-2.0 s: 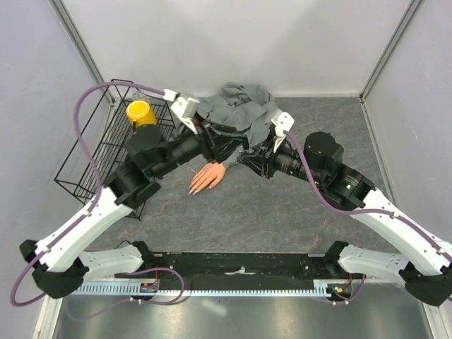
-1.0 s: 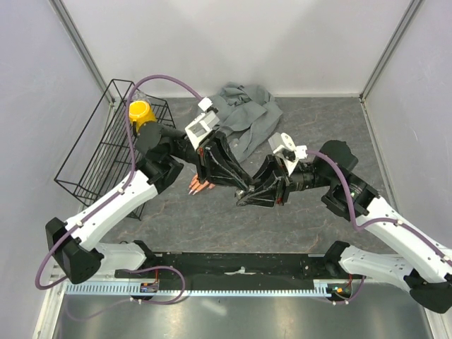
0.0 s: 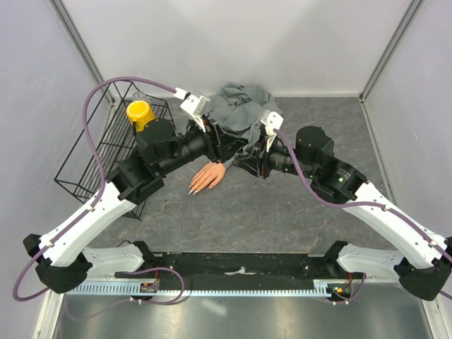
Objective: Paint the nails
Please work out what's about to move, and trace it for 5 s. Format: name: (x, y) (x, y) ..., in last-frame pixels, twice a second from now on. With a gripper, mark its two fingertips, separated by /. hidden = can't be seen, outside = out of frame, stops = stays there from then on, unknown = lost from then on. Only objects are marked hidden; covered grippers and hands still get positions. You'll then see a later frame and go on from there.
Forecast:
nail polish bottle with black cap: (244, 151) (250, 159) (248, 169) (250, 156) (253, 148) (250, 187) (247, 161) (248, 151) (249, 163) (250, 185) (250, 161)
robot's left gripper: (239, 134)/(247, 139) (257, 154)/(257, 154) (255, 151)/(252, 168) (229, 129)/(237, 136) (252, 137)/(253, 138) (254, 184)/(254, 184) (232, 138)/(237, 152) (247, 133)/(255, 141) (264, 153)/(264, 153) (256, 158)/(249, 178) (234, 133)/(243, 144)
robot's right gripper: (234, 161)/(237, 156) (239, 172)/(240, 166) (239, 189)/(238, 183) (238, 156)/(240, 152) (241, 153)/(244, 148) (241, 197)/(240, 191) (238, 172)/(239, 166) (240, 159)/(242, 154) (244, 171)/(245, 166) (243, 199)/(241, 193) (239, 164)/(241, 159)

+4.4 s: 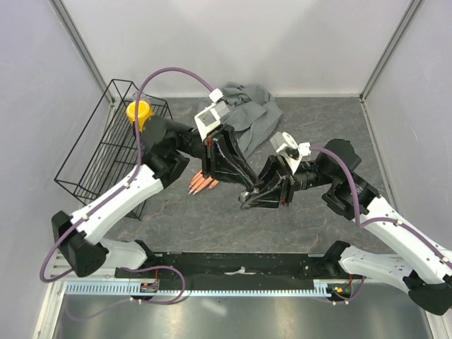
nail polish bottle with black cap: (249, 191) (250, 168) (252, 156) (256, 181) (248, 169) (247, 157) (247, 155) (245, 164) (258, 178) (275, 185) (282, 189)
robot's left gripper: (255, 180)/(253, 182) (231, 135)/(237, 152) (252, 142)/(258, 148) (265, 173)/(265, 173) (249, 149)/(251, 172) (241, 133)/(250, 145) (250, 146)/(250, 146) (247, 156)/(247, 156) (259, 170)/(259, 170) (277, 177)/(277, 177) (283, 183)/(283, 183)
robot's right gripper: (242, 205)/(240, 199) (238, 168)/(240, 163) (241, 160)/(243, 155) (245, 186)/(245, 179) (239, 183)/(239, 177) (239, 165)/(241, 160) (240, 164)/(242, 159) (257, 183)/(276, 170) (291, 177)/(314, 176) (296, 181)/(319, 180) (299, 183)/(322, 183)

